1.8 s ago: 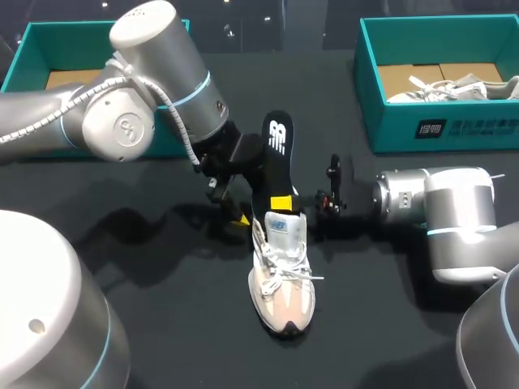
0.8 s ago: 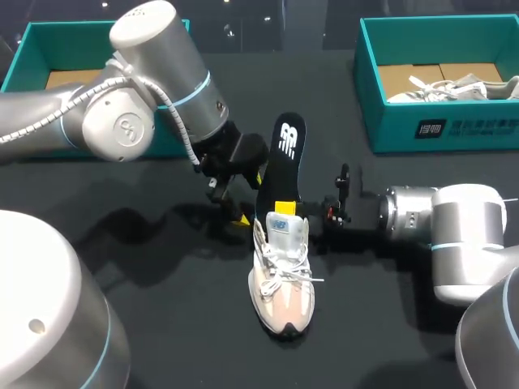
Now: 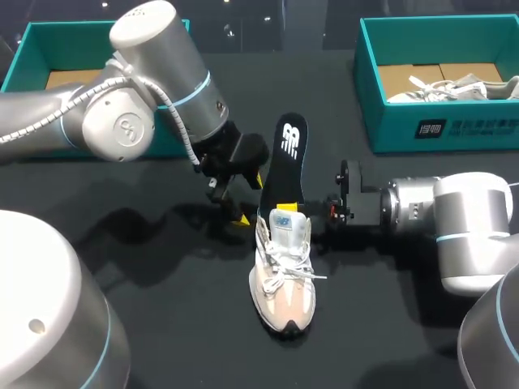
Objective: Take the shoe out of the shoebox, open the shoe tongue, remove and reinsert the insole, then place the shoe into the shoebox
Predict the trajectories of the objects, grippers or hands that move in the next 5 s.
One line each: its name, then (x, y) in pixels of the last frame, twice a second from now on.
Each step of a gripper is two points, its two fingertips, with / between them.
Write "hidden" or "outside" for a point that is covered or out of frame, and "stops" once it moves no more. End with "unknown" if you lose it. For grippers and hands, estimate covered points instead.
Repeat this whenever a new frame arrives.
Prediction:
black insole with white logo: (281, 194) (282, 193) (282, 193) (282, 207) (281, 220) (281, 224) (282, 224) (282, 225) (282, 240) (282, 245) (282, 249)
robot's right gripper: (276, 212)/(276, 210) (274, 200)/(274, 197) (274, 184)/(274, 183) (274, 194)/(274, 194) (270, 213)/(270, 213) (267, 211)/(268, 209) (270, 192)/(272, 191) (278, 191)/(278, 190) (274, 214)/(274, 214) (270, 204)/(271, 203) (273, 193)/(273, 193)

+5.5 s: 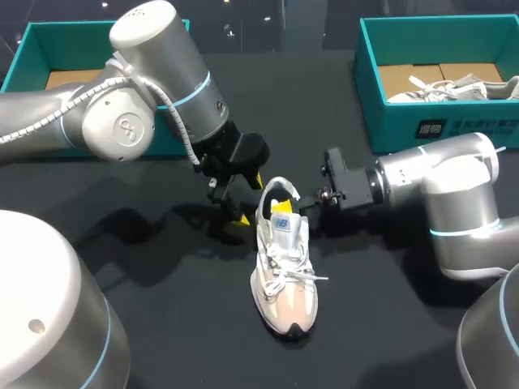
robot's left gripper: (256, 192)/(245, 224) (256, 192)/(245, 224) (256, 192)/(245, 224) (256, 192)/(245, 224) (256, 192)/(245, 224) (256, 192)/(245, 224) (257, 191)/(245, 224) (245, 183)/(230, 215) (219, 169)/(198, 199) (194, 156)/(167, 180) (169, 137)/(136, 157)
robot's right gripper: (272, 214)/(272, 215) (267, 206)/(269, 205) (269, 200)/(270, 200) (268, 216)/(268, 216) (267, 204)/(270, 203) (271, 205)/(272, 205) (267, 207)/(271, 206) (281, 195)/(287, 195) (308, 190)/(314, 191) (338, 178)/(346, 183) (348, 169)/(361, 177)

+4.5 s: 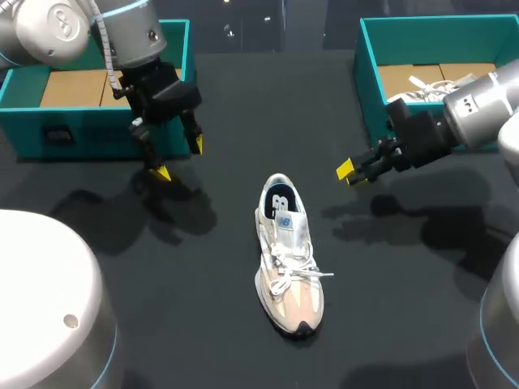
robot's left gripper: (194, 156)/(167, 180) (169, 137)/(136, 157) (137, 110)/(99, 125) (138, 107)/(98, 120) (120, 85)/(75, 96) (116, 83)/(71, 93) stops
robot's right gripper: (338, 178)/(346, 183) (348, 169)/(361, 177) (325, 172)/(325, 172) (320, 173)/(320, 173) (288, 179)/(288, 179) (285, 179)/(285, 179) (277, 185)/(277, 185) (276, 195)/(276, 195) (276, 203)/(276, 203) (274, 204)/(274, 204) (270, 194)/(270, 194)

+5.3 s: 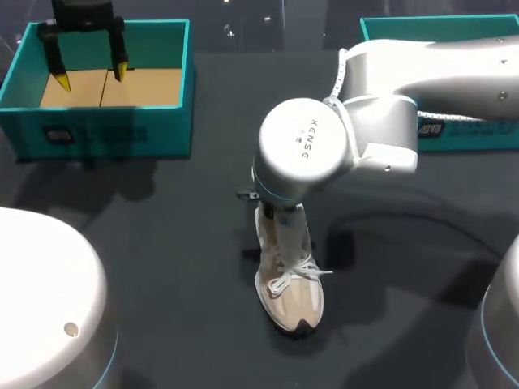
white and beige sneaker: (288, 256) (288, 256) (289, 257) (288, 257) (290, 254) (296, 248) stops
robot's right gripper: (271, 199)/(271, 199) (274, 213)/(274, 213) (275, 229)/(275, 229) (275, 205)/(275, 205) (268, 197)/(268, 197) (265, 206)/(265, 206) (275, 220)/(275, 220) (271, 209)/(271, 209) (268, 201)/(268, 201) (267, 216)/(267, 216) (276, 227)/(276, 227)

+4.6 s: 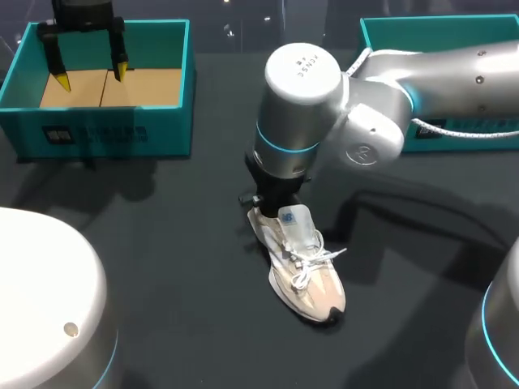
robot's right gripper: (268, 219)/(268, 219) (277, 228)/(277, 228) (277, 215)/(277, 215) (275, 217)/(287, 212) (268, 224)/(302, 210) (266, 226)/(307, 211) (270, 228)/(311, 214) (272, 231)/(311, 220) (272, 240)/(314, 230) (285, 265)/(327, 253) (320, 276)/(336, 270)

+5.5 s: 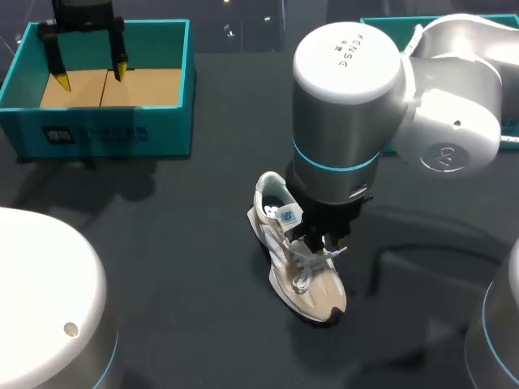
robot's right gripper: (318, 254)/(330, 247) (303, 236)/(315, 229) (296, 234)/(307, 228) (290, 224)/(300, 218) (286, 223)/(296, 217) (280, 211)/(293, 187) (276, 215)/(277, 174) (270, 202)/(256, 162) (271, 197)/(253, 162) (272, 199)/(255, 165) (271, 203)/(256, 174)

